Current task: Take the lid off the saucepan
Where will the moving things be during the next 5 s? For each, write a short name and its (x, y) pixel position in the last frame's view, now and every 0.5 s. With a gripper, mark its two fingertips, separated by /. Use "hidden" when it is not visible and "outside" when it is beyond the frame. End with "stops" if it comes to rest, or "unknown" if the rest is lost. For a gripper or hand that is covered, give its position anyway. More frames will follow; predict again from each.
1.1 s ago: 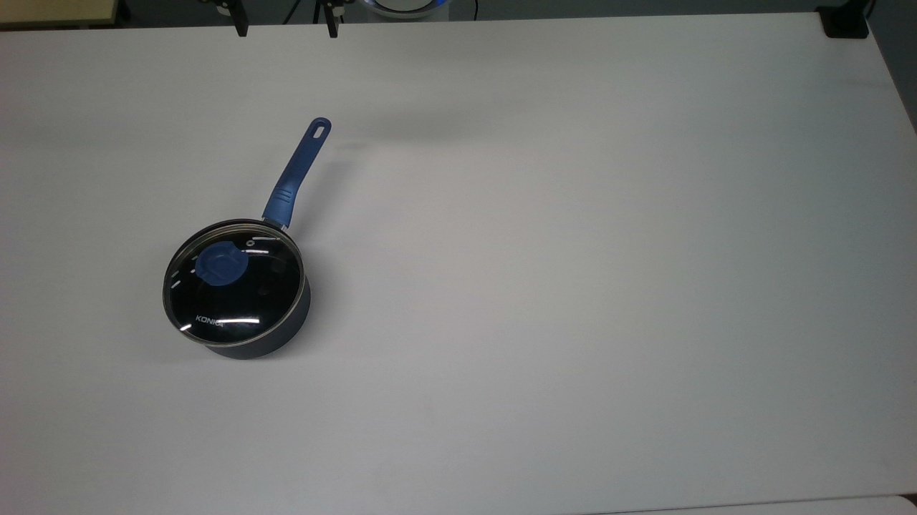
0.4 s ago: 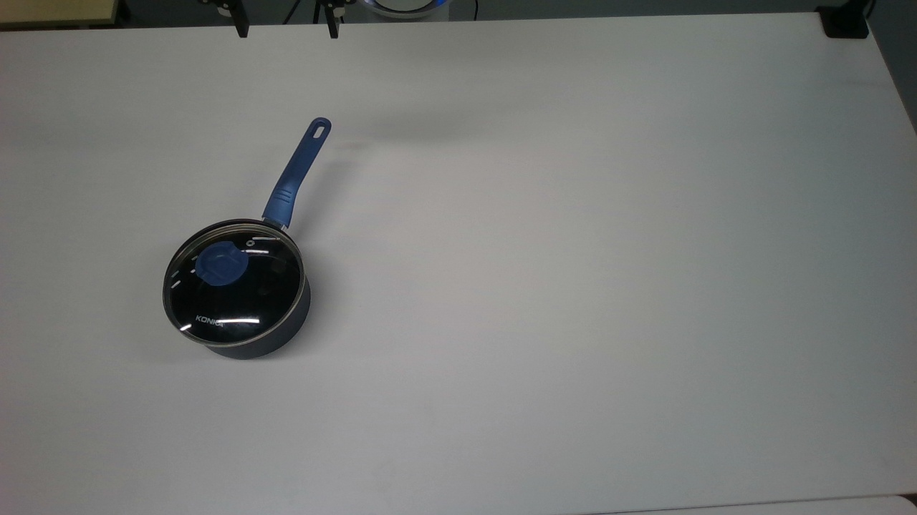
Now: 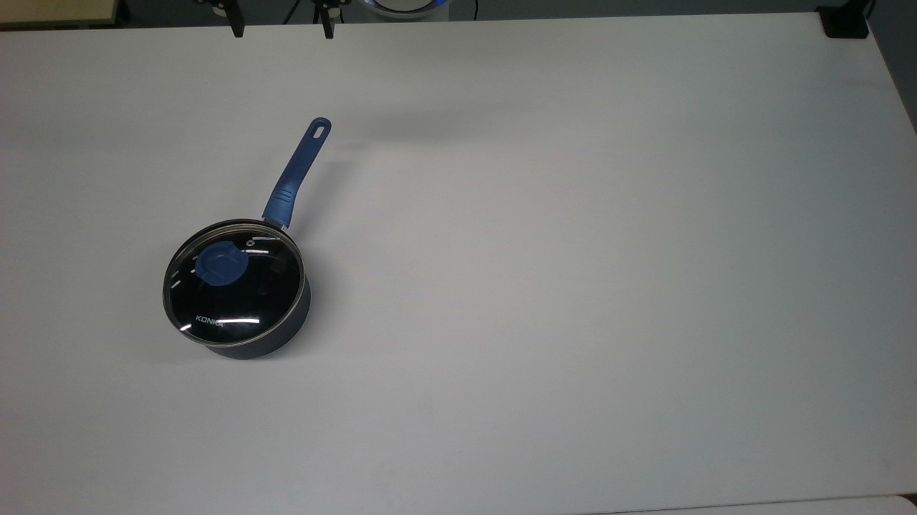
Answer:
glass lid with blue knob: (232, 282) (232, 282) (232, 282) (232, 282) (232, 282) (230, 282) (214, 275) (191, 138) (200, 48) (246, 106) (294, 143)
gripper: (244, 35)/(325, 35) (189, 120)/(260, 142) (156, 193)/(203, 228) (184, 235)/(225, 275) (208, 247)/(251, 286) (217, 259)/(248, 287) (209, 259)/(237, 284) (178, 128)/(219, 137) (187, 46)/(224, 41) (235, 104)/(271, 100) (276, 132)/(317, 129)

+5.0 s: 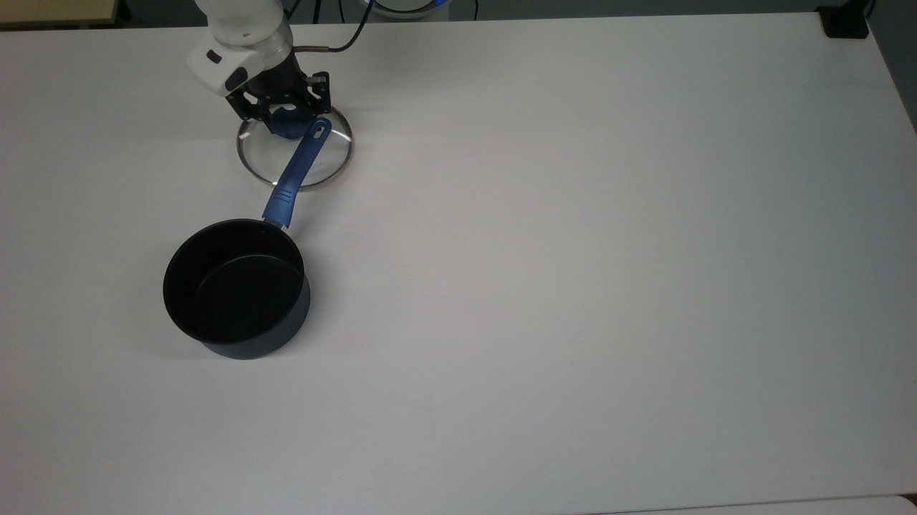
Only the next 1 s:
gripper: (277, 132)/(317, 129) (231, 102)/(290, 98) (153, 13)/(221, 19)

